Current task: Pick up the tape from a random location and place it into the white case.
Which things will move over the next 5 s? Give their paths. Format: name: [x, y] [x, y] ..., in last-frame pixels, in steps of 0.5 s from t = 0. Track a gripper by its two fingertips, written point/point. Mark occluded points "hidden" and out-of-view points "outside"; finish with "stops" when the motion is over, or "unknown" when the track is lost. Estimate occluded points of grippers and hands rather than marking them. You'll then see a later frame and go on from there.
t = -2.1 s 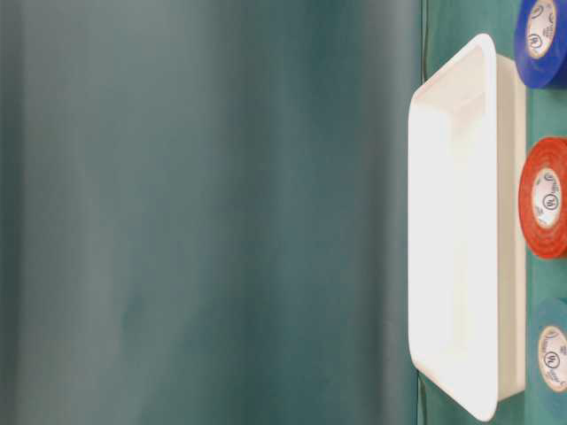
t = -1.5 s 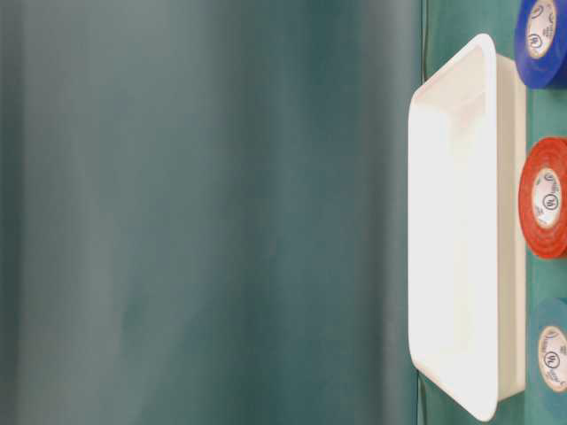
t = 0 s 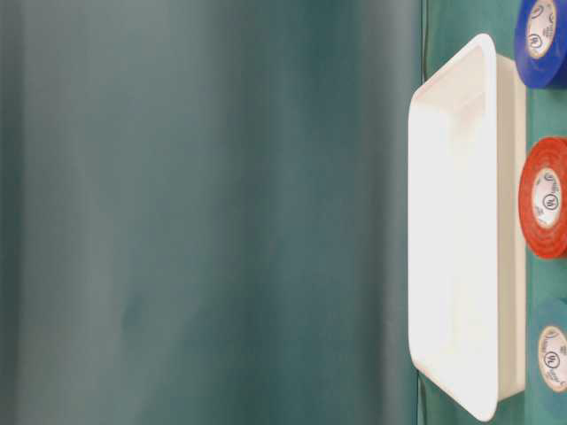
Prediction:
robot's left gripper: outside outside [145, 237]/[107, 244] [165, 75]/[133, 38] [161, 22]/outside [167, 13]/outside [259, 7]/outside [304, 22]/outside [304, 18]/outside [314, 13]/outside [382, 28]/outside

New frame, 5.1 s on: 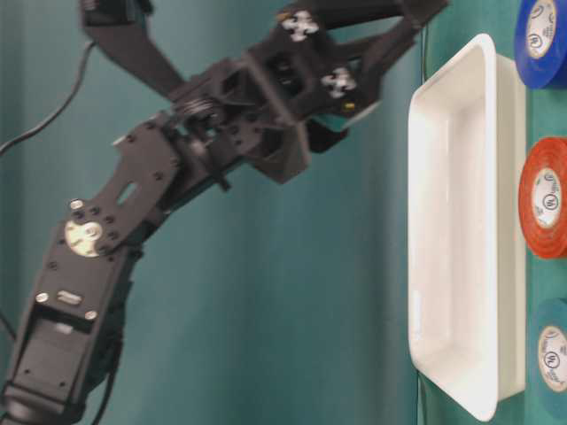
blue tape roll: [547, 30] [547, 30] [547, 30] [547, 30] [547, 30] [547, 30] [547, 30] [554, 33] [563, 38] [541, 40] [424, 44]
robot's left gripper: [403, 28]/outside [500, 26]/outside [547, 22]/outside [553, 21]/outside [552, 22]/outside [553, 24]/outside [554, 23]/outside outside outside [547, 4]/outside [339, 25]/[345, 14]

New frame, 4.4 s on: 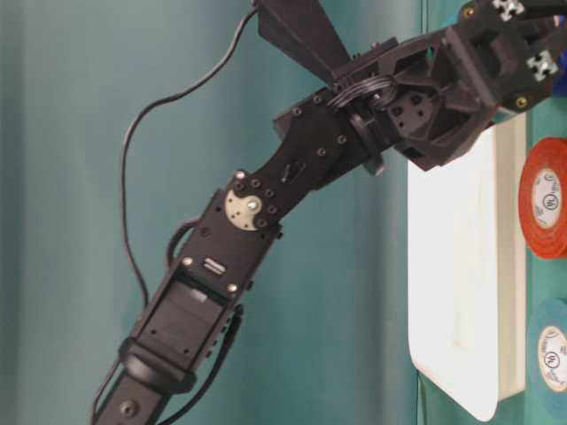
blue tape roll: [563, 39] [446, 43] [329, 47] [253, 49] [245, 49] [240, 60] [234, 90] [237, 128] [243, 168] [248, 206] [249, 225]
robot's left gripper: outside [372, 18]/[380, 6] [272, 29]/[274, 20] [220, 20]/[218, 10] [220, 21]/[219, 11] [222, 22]/[221, 12] [222, 65]/[221, 56] [223, 105]/[223, 96] [231, 123]/[231, 114] [243, 203]/[243, 197] [243, 217]/[243, 211]

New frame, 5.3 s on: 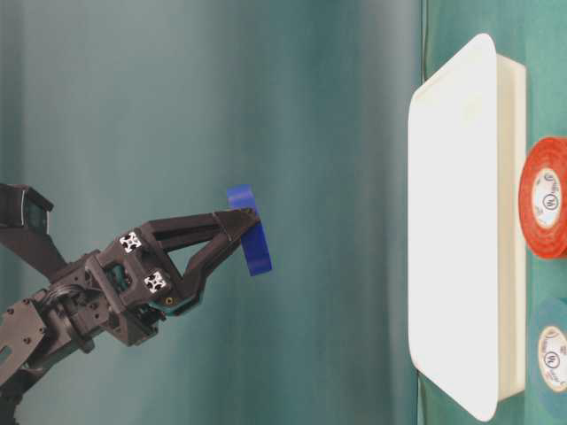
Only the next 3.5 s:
blue tape roll: [249, 230] [263, 235] [354, 242] [413, 249] [442, 250] [455, 247] [463, 247] [470, 247]
robot's left gripper: [244, 216]/[244, 211] [260, 222]/[261, 217] [354, 230]/[360, 225] [411, 235]/[418, 229] [459, 240]/[469, 234] [457, 234]/[466, 227] [448, 239]/[474, 219] [449, 242]/[475, 222]

